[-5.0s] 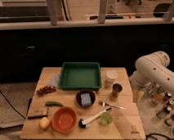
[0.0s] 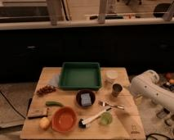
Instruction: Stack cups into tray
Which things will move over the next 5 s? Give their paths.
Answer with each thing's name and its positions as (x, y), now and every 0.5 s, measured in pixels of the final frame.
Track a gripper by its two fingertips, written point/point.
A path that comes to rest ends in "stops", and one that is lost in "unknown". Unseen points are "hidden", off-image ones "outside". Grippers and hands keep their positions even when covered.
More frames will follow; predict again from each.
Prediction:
metal cup: (117, 90) (117, 90) (116, 90) (116, 89) (115, 88) (115, 88) (114, 87) (114, 86) (113, 85) (113, 84) (112, 84)
robot's right gripper: (137, 104)/(125, 88) (134, 104)/(120, 90) (132, 103)/(117, 90) (128, 100)/(117, 91) (123, 96)/(120, 94) (122, 94)/(121, 93) (122, 92)/(121, 91) (123, 89)/(122, 88) (120, 88)/(119, 87) (118, 88)/(117, 88) (117, 88)/(116, 87)

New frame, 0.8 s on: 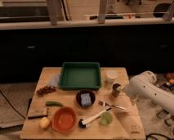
metal cup: (117, 90) (116, 89) (116, 89) (115, 88) (115, 87) (114, 86) (114, 85) (113, 85) (112, 84) (111, 83) (108, 83)
robot's right gripper: (133, 104)/(118, 91) (131, 102)/(117, 90) (124, 98)/(119, 93) (122, 95)/(121, 94) (123, 93)/(122, 92) (123, 89)/(122, 88) (120, 88)/(119, 87) (119, 88)/(118, 88) (118, 88)/(117, 87) (116, 87)/(115, 87) (114, 87)/(113, 87)

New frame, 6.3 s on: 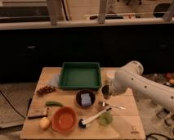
metal cup: (107, 92) (108, 100) (109, 106) (108, 110) (106, 112) (106, 114) (106, 118) stops
robot's right gripper: (113, 96)/(112, 96) (116, 103)/(114, 103) (116, 109)/(115, 109) (114, 113)/(113, 113) (113, 115)/(110, 115) (119, 115)/(104, 117) (121, 115)/(101, 118) (122, 115)/(102, 118) (124, 115)/(106, 117) (124, 116)/(106, 117) (122, 117)/(107, 118)

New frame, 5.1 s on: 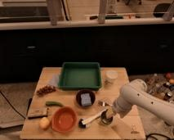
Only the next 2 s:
metal cup: (107, 118) (107, 118) (107, 117) (107, 114) (108, 111)
green translucent cup: (106, 119) (106, 119) (106, 118) (106, 116) (107, 113)
robot's right gripper: (122, 118)/(107, 118) (121, 120)/(107, 120) (117, 121)/(107, 121) (112, 120)/(110, 120) (113, 116)/(112, 116)

